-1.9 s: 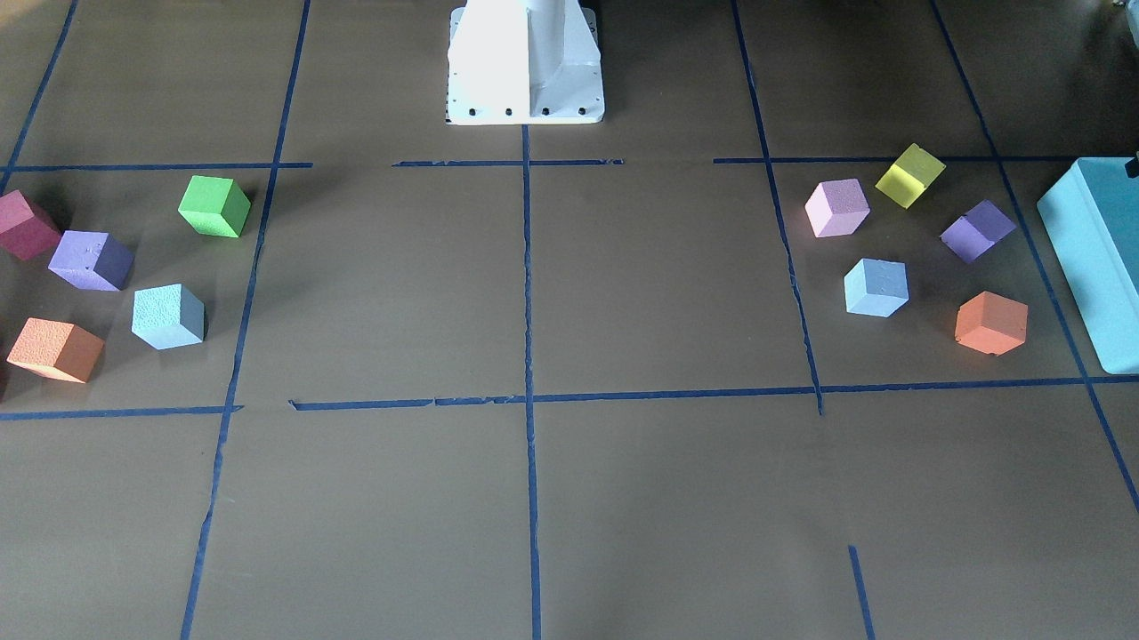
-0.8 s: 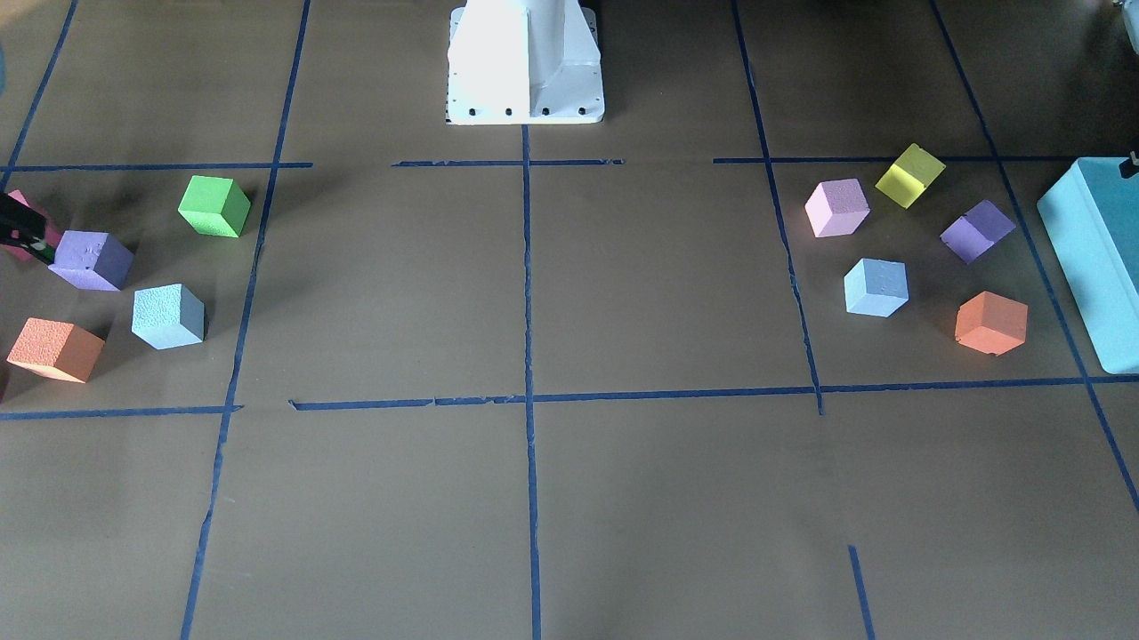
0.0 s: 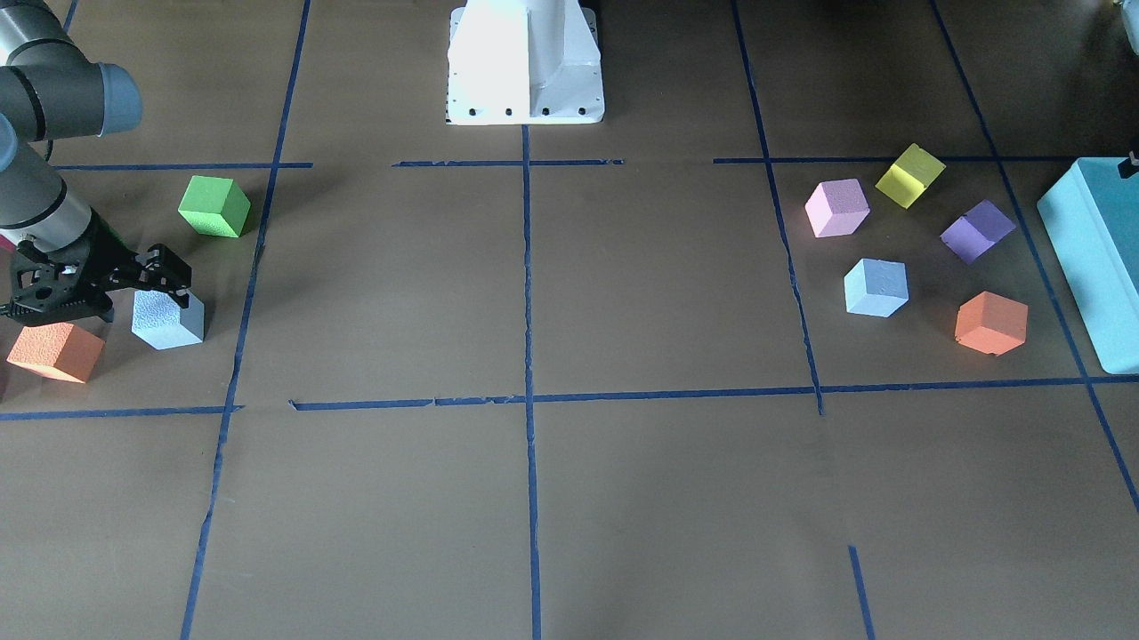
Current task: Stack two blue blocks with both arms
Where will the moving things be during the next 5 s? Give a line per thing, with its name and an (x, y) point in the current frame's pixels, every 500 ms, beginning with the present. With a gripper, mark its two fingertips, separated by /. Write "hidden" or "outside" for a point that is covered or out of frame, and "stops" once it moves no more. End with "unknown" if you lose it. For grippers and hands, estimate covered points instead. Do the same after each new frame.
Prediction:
light blue block: (169, 316) (229, 320) (289, 325) (349, 329) (412, 325) (475, 320) (538, 315) stops
robot's left gripper: outside/(1119, 174) outside/(1119, 174) outside/(1119, 174) outside/(1119, 174) outside/(1119, 174) outside/(1119, 174) outside/(1122, 184) outside/(1122, 223) (1010, 264)/(946, 247) (948, 297)/(887, 282) (913, 297)/(856, 284)
robot's right gripper: (178, 301)/(107, 314) (195, 304)/(126, 317) (204, 315)/(157, 324) (358, 324)/(318, 329) (540, 324)/(502, 322) (569, 314)/(517, 311) (559, 317)/(492, 318) (354, 346)/(272, 358) (65, 312)/outside outside outside

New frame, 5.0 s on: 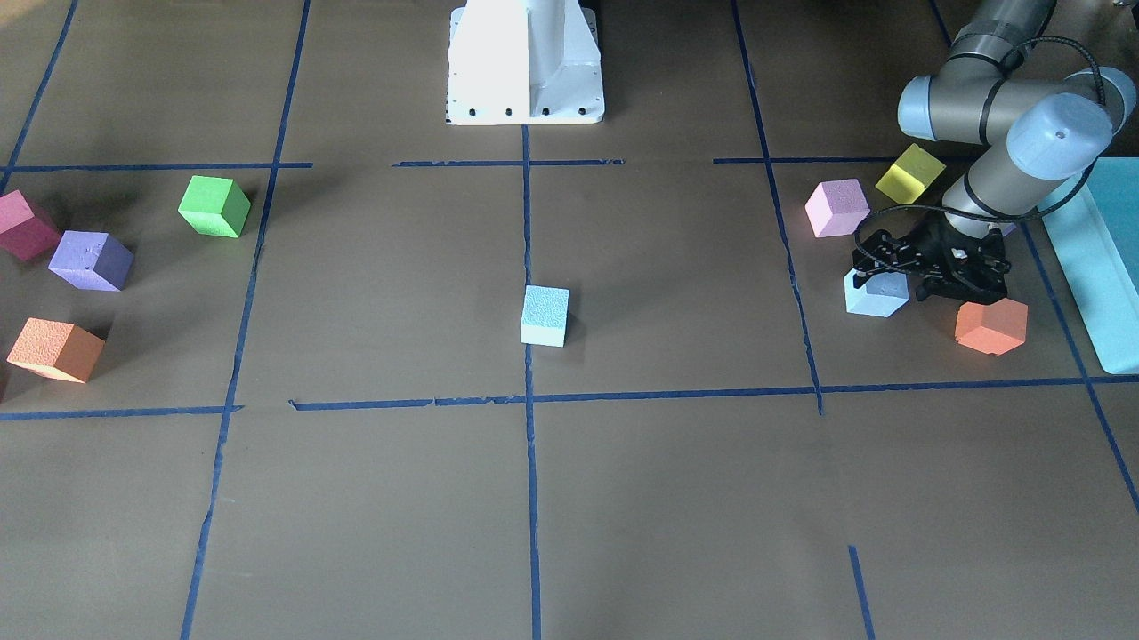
light blue block: (876, 288) (876, 288) (789, 284) (692, 279) (595, 275) (548, 275) (540, 281) (543, 288) (546, 296) stops
robot's left gripper: (913, 297)/(856, 284) (902, 294)/(847, 284) (889, 300)/(851, 293) (810, 294)/(771, 287) (623, 277)/(581, 271) (555, 281)/(515, 276) (562, 288)/(522, 284) (573, 302)/(532, 299) (570, 306)/(530, 303) (568, 304)/(516, 299) (583, 284)/(513, 277)

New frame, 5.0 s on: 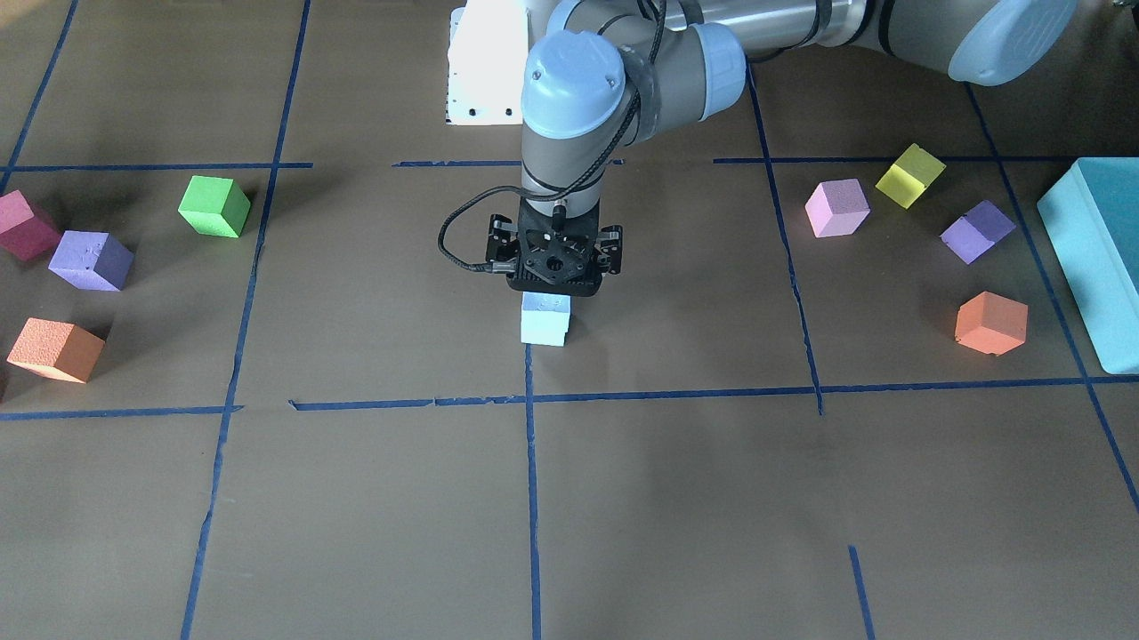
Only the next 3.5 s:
robot's left gripper: (583, 284)/(513, 277) (751, 265)/(676, 253) (1060, 260)/(980, 239) outside outside outside stops

